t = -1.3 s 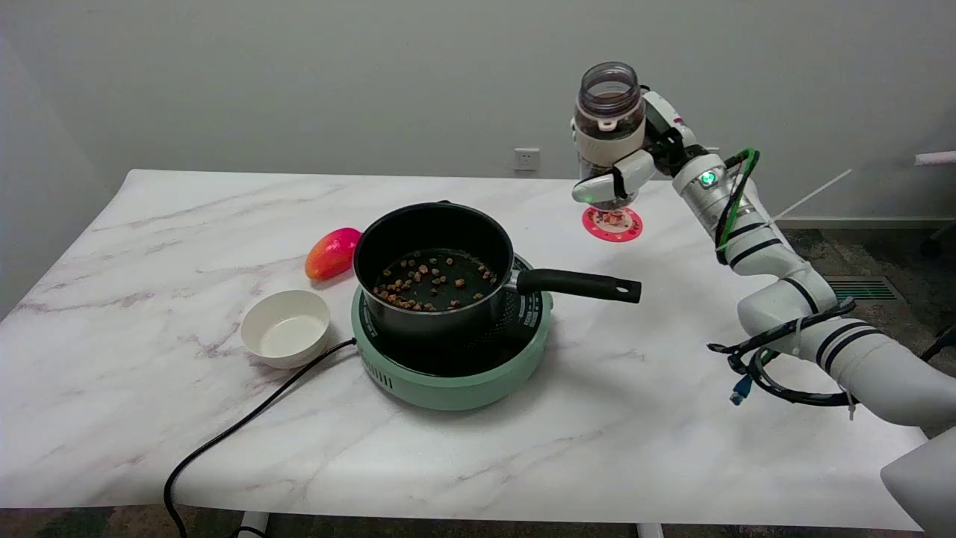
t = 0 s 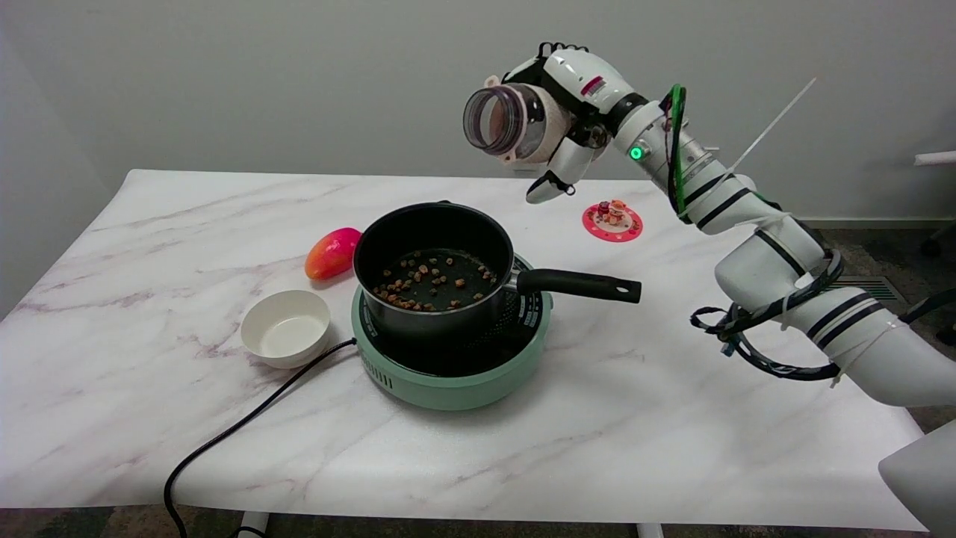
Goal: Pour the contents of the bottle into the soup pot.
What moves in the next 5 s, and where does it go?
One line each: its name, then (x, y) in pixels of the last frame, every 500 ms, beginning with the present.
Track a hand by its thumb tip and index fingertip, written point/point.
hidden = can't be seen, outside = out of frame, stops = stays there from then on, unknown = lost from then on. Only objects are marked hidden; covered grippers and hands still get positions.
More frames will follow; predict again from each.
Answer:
clear bottle with pink sleeve: (533, 117) (525, 141) (518, 163) (517, 150) (518, 140) (520, 134) (517, 121) (511, 102) (506, 103) (503, 99) (502, 91)
white five-fingered robot hand: (529, 199)/(505, 93) (536, 214)/(497, 123) (544, 225)/(489, 146) (546, 206)/(477, 134) (549, 192)/(473, 128) (554, 182)/(472, 126) (548, 166)/(465, 119) (539, 146)/(456, 105) (532, 146)/(449, 108) (528, 140)/(446, 104) (525, 133)/(444, 97)

